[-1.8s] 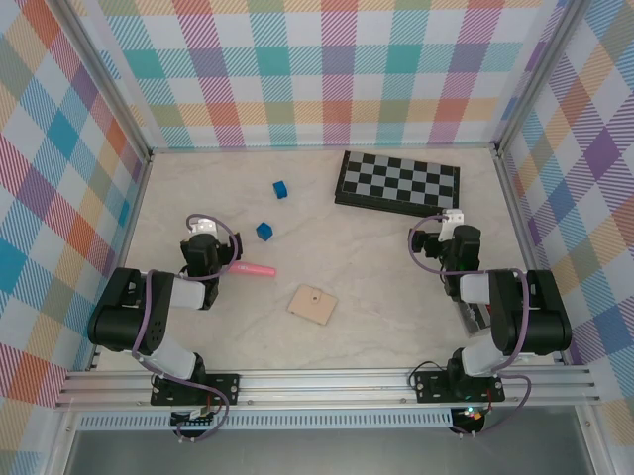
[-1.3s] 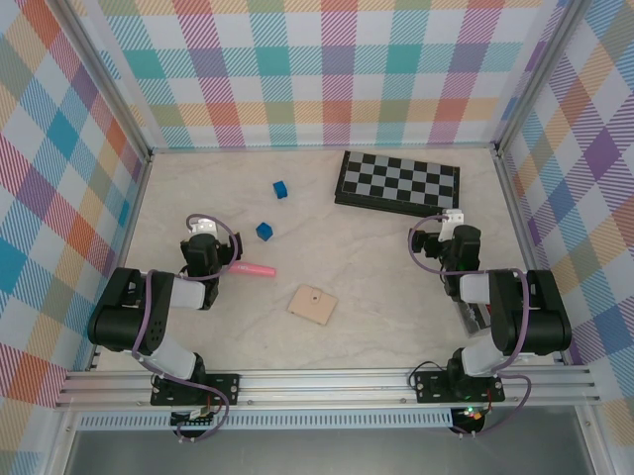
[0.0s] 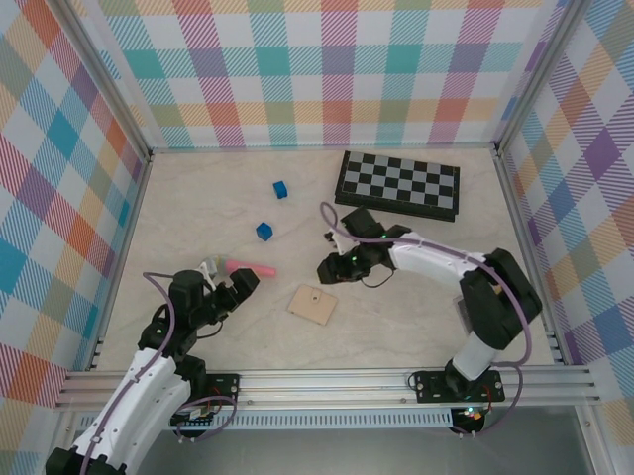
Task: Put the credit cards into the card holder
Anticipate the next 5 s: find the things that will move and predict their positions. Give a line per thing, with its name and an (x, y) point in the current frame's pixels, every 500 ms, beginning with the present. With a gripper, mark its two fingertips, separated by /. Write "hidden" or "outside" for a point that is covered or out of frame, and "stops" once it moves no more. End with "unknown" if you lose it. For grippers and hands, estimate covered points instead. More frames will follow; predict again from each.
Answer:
tan card holder wallet: (312, 304) (325, 308) (337, 312) (340, 312) (345, 312) (350, 308) (352, 306) (349, 305) (346, 305) stops
robot's left gripper: (239, 296)/(257, 277) (256, 309)/(277, 293) (282, 306)/(301, 296) (321, 314)/(337, 306) (323, 311)/(338, 302) (335, 301)/(338, 299) (337, 299)/(337, 299) (334, 300)/(334, 300) (328, 301)/(328, 301) (327, 301)/(329, 300) (315, 300)/(331, 296)
robot's right gripper: (320, 279)/(329, 278) (309, 300)/(314, 300) (338, 303)/(344, 306) (357, 300)/(363, 301) (356, 310)/(360, 310) (359, 311)/(363, 312) (349, 301)/(362, 301) (355, 300)/(360, 300) (370, 296)/(377, 296) (372, 298)/(380, 297) (403, 252)/(430, 261)

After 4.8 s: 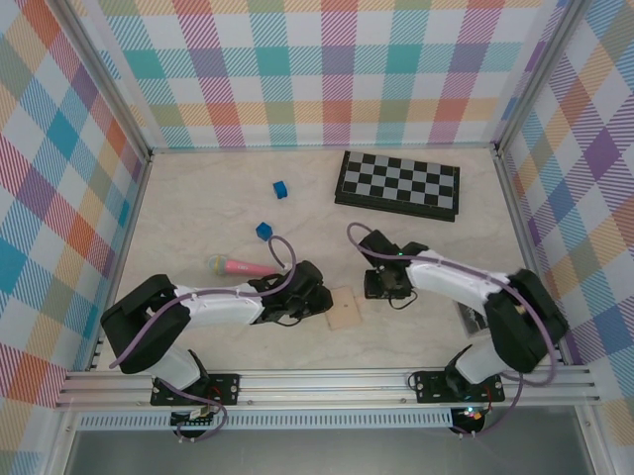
clear box of cards: (487, 307) (487, 307) (487, 307) (485, 306) (482, 305) (449, 298) (435, 296) (422, 293) (401, 276) (380, 252) (374, 243)
black credit card: (474, 313) (474, 313) (474, 313) (472, 312) (470, 312) (443, 309) (432, 308) (416, 303) (393, 284) (372, 258) (364, 249)
robot's left gripper: (318, 303)/(327, 300) (314, 293)/(339, 288) (314, 291)/(341, 286) (314, 290)/(342, 286) (315, 290)/(343, 285) (316, 290)/(343, 285) (317, 288)/(345, 283) (320, 287)/(348, 282) (316, 278)/(342, 269) (307, 273)/(331, 260) (297, 272)/(322, 258)
robot's right gripper: (373, 291)/(388, 291) (504, 244)/(525, 278) (517, 278)/(524, 316) (514, 275)/(520, 313) (514, 280)/(521, 318) (467, 263)/(478, 298) (450, 265)/(469, 297) (426, 279)/(443, 309) (390, 272)/(408, 302) (363, 247)/(384, 273) (366, 239)/(392, 255)

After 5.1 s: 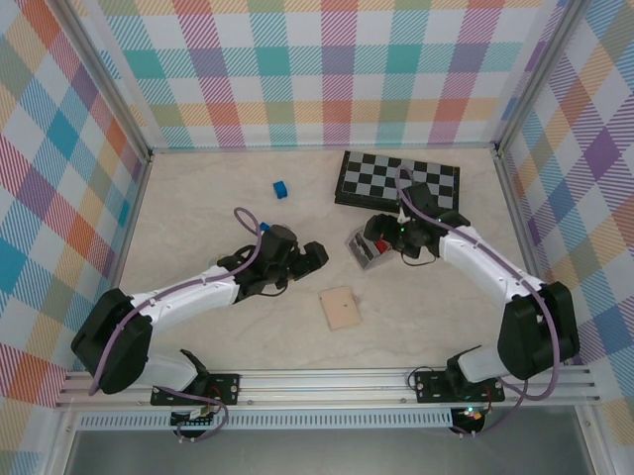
black credit card: (364, 247) (365, 248) (367, 249) (369, 248) (371, 246) (369, 243) (361, 239) (353, 236) (347, 245) (343, 262) (339, 279)
robot's left gripper: (296, 270)/(322, 256) (299, 270)/(325, 253) (300, 269)/(325, 253) (298, 271)/(324, 255) (299, 271)/(324, 255) (298, 271)/(324, 255) (304, 262)/(327, 246) (333, 247)/(345, 235) (341, 232)/(342, 230) (342, 224)/(342, 224) (314, 252)/(327, 236)
robot's right gripper: (369, 235)/(394, 245) (358, 240)/(376, 236) (360, 244)/(377, 237) (368, 239)/(380, 234) (372, 237)/(376, 234) (372, 230)/(374, 229) (369, 226)/(369, 226) (360, 231)/(360, 231) (357, 228)/(357, 228) (354, 225)/(357, 228) (347, 253)/(348, 254)

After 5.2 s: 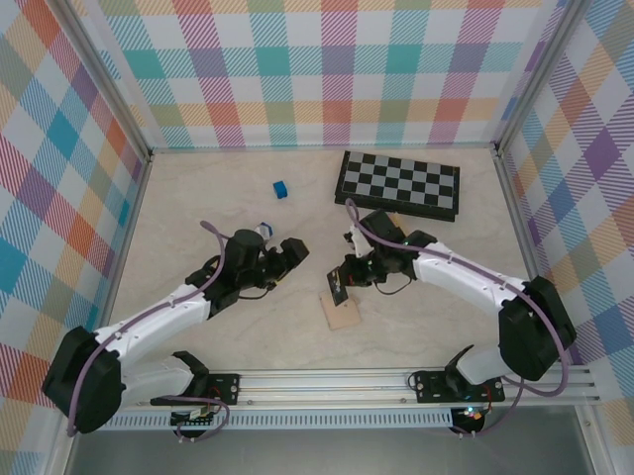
tan card holder wallet: (340, 308) (340, 308) (339, 309) (338, 312) (337, 313) (336, 313) (334, 313) (338, 304) (347, 300) (351, 299) (352, 299)
black credit card: (337, 286) (358, 290) (370, 296) (373, 304) (374, 306) (374, 306) (374, 306) (378, 294) stops
robot's left gripper: (288, 268)/(307, 251) (288, 285)/(314, 273) (311, 286)/(342, 282) (319, 292)/(354, 295) (319, 297)/(354, 302) (316, 294)/(348, 299) (307, 298)/(321, 300) (314, 297)/(314, 297) (329, 289)/(329, 289) stops
robot's right gripper: (341, 280)/(341, 280) (361, 287)/(362, 286) (375, 291)/(376, 291) (378, 303)/(378, 303) (379, 304)/(380, 304) (382, 303)/(382, 304) (383, 302)/(384, 302) (384, 293)/(385, 293) (378, 285)/(379, 285) stops

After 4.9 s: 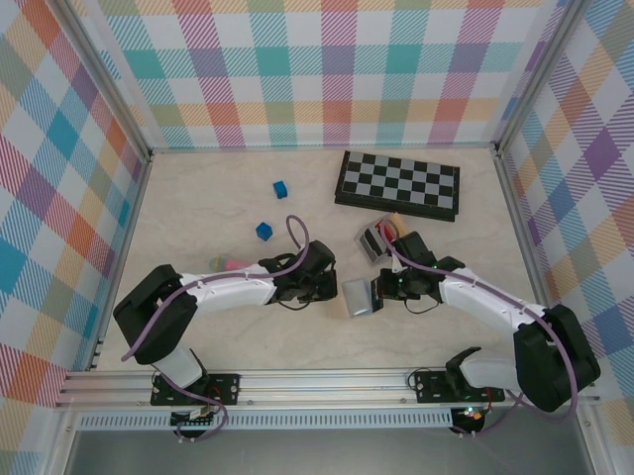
black credit card: (376, 294) (377, 291) (377, 289) (377, 291) (369, 290) (362, 290) (360, 290) (351, 292) (354, 293) stops
robot's left gripper: (332, 289)/(332, 289) (331, 291)/(331, 291) (330, 291)/(330, 291) (331, 292)/(331, 291) (332, 292)/(332, 292) (336, 288)/(336, 288) (334, 288)/(337, 288) (308, 292)/(328, 290) (319, 292)/(332, 291) stops
robot's right gripper: (379, 289)/(379, 289) (375, 291)/(375, 291) (381, 284)/(381, 284) (378, 286)/(378, 286) (371, 283)/(372, 283) (364, 287)/(365, 287) (364, 283)/(365, 284) (354, 289)/(355, 289) (358, 281)/(360, 281) (360, 291)/(361, 291) (360, 289)/(360, 290)

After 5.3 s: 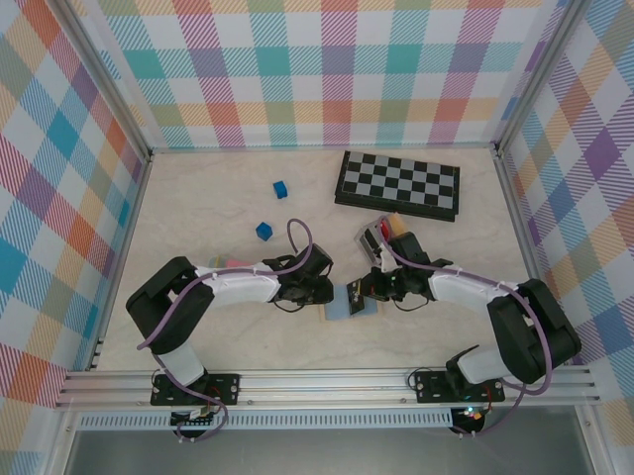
black credit card: (356, 296) (353, 296) (352, 297) (351, 299) (349, 301) (345, 302) (339, 302) stops
robot's right gripper: (359, 291)/(360, 292) (360, 286)/(360, 286) (356, 293)/(357, 293) (355, 295)/(356, 296) (355, 297)/(356, 297) (352, 299)/(352, 299) (344, 299)/(346, 300) (342, 298)/(348, 301) (342, 301)/(346, 303) (342, 298)/(349, 302) (343, 304)/(345, 305)

